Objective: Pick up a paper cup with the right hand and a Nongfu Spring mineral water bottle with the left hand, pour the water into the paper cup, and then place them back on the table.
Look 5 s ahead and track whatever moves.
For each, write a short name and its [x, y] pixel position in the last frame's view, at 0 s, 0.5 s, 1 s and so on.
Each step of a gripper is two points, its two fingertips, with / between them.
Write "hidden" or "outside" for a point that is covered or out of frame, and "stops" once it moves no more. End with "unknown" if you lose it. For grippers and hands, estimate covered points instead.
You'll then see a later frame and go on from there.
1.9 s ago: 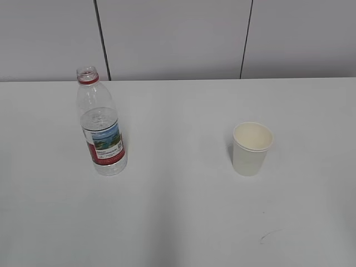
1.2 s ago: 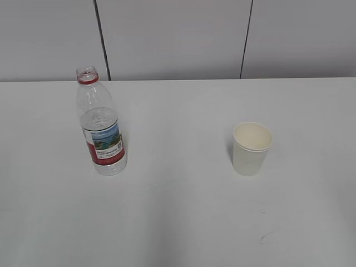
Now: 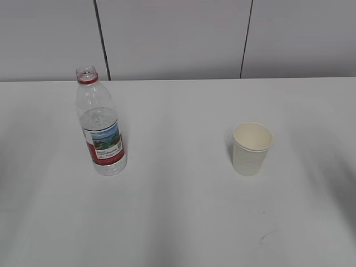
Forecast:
white paper cup: [251, 149] [251, 149] [251, 149] [251, 149] [251, 149] [251, 149] [251, 149] [247, 147] [235, 143] [231, 142] [233, 140]
robot's left gripper: outside outside outside/[16, 87] outside/[19, 97] outside/[20, 99] outside/[20, 100] outside/[20, 100] outside/[20, 100] outside/[20, 100] outside/[20, 100] [1, 108]/[25, 114]
robot's right gripper: outside [349, 115]/outside [294, 153]/[321, 147] [285, 178]/[310, 173] [285, 178]/[311, 173] [277, 161]/[303, 155] [255, 163]/[277, 156] [239, 157]/[258, 147] [221, 155]/[240, 144] [217, 155]/[235, 145] [220, 152]/[237, 143]

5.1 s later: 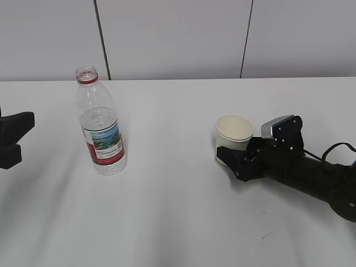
clear water bottle with red label: [102, 126] [102, 126] [102, 126] [102, 126] [102, 126] [102, 126] [100, 123] [101, 122] [107, 123] [107, 125] [101, 118]
white paper cup: [233, 140] [231, 140] [230, 140] [229, 139] [230, 139] [230, 139] [229, 139] [224, 144] [212, 156] [193, 175] [187, 175]
robot's left gripper: [1, 109]/[25, 115] [2, 111]/[25, 117] [2, 111]/[24, 116] [1, 115]/[30, 118] [61, 131]/[88, 140] [81, 139]/[106, 144] [100, 124]/[124, 129] [108, 125]/[122, 127] [114, 125]/[128, 131] [116, 116]/[128, 129] [108, 105]/[118, 120]
robot's right gripper: [220, 152]/[237, 143] [215, 153]/[235, 142] [214, 150]/[232, 141] [214, 150]/[230, 142] [214, 150]/[231, 141] [214, 149]/[231, 141] [214, 149]/[231, 141] [214, 150]/[230, 141] [198, 171]/[210, 157] [183, 194]/[191, 176] [176, 194]/[184, 176]

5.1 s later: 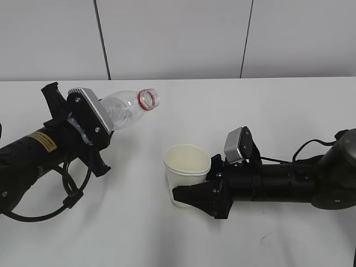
clear water bottle with red label: [100, 117] [98, 115] [98, 112] [98, 109] [97, 107] stops
white paper cup: [186, 175] [182, 167] [173, 171] [172, 165] stops
robot's left gripper: [106, 104]/[116, 120] [102, 100]/[110, 116] [100, 94]/[108, 111] [100, 92]/[107, 108] [98, 88]/[104, 105] [97, 88]/[103, 104] stops
robot's right gripper: [176, 193]/[184, 175] [173, 184]/[181, 167] [162, 191]/[170, 172] [161, 183]/[169, 165] stops

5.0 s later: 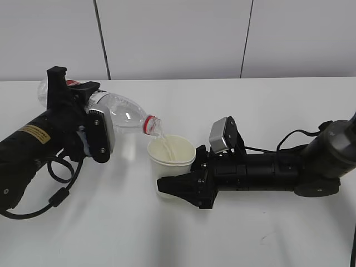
clear water bottle with red label: [96, 107] [96, 107] [96, 107] [96, 107] [96, 107] [101, 108] [104, 108] [105, 107] [97, 99] [96, 101] [98, 114]
white paper cup: [171, 166] [171, 166] [171, 166] [171, 167] [171, 167] [172, 165] [172, 162] [174, 158] [179, 143] [190, 131] [206, 119]
robot's left gripper: [98, 87]/[101, 103] [98, 87]/[101, 103] [98, 87]/[101, 103] [98, 86]/[101, 102] [98, 86]/[101, 102] [104, 88]/[108, 104] [104, 88]/[108, 104] [102, 88]/[110, 104] [98, 91]/[113, 102] [99, 98]/[114, 100] [103, 115]/[118, 118]
robot's right gripper: [160, 184]/[168, 166] [160, 184]/[168, 166] [160, 184]/[168, 166] [160, 185]/[168, 166] [161, 185]/[168, 167] [161, 182]/[169, 164] [161, 181]/[169, 163] [162, 175]/[171, 157] [165, 159]/[177, 144] [172, 141]/[187, 130] [191, 129]/[209, 122]

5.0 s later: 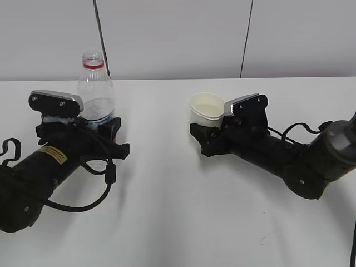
clear water bottle with red label: [98, 115] [100, 120] [100, 120] [100, 120] [100, 120] [100, 120] [97, 113] [100, 101] [105, 99] [102, 102] [101, 102]
white paper cup: [207, 118] [222, 115] [230, 119] stops
robot's left gripper: [103, 118]/[118, 121] [105, 123]/[119, 126] [105, 123]/[119, 126] [105, 123]/[119, 126] [105, 123]/[119, 126] [105, 123]/[119, 126] [103, 123]/[118, 126] [106, 98]/[120, 100] [109, 105]/[123, 107] [105, 105]/[124, 107] [96, 100]/[121, 103]
robot's right gripper: [193, 129]/[211, 121] [211, 123]/[230, 119] [216, 128]/[236, 124] [216, 127]/[237, 124] [213, 125]/[236, 121] [216, 135]/[239, 130] [223, 136]/[248, 131] [238, 138]/[264, 133] [243, 139]/[270, 134] stops

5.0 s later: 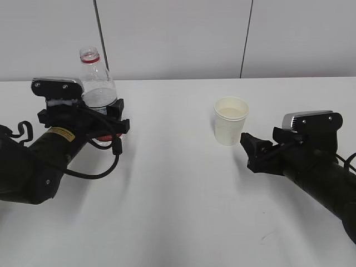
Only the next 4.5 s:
robot's left gripper: [94, 100]/[119, 102] [80, 100]/[107, 102] [82, 92]/[109, 96] [75, 90]/[103, 94] [41, 137]/[70, 142] [12, 181]/[42, 188] outside outside outside outside
robot's right gripper: [244, 139]/[270, 134] [251, 140]/[278, 135] [254, 134]/[282, 129] [258, 125]/[287, 119] [266, 161]/[295, 154] [301, 164]/[337, 157] [324, 155]/outside [318, 161]/outside outside outside

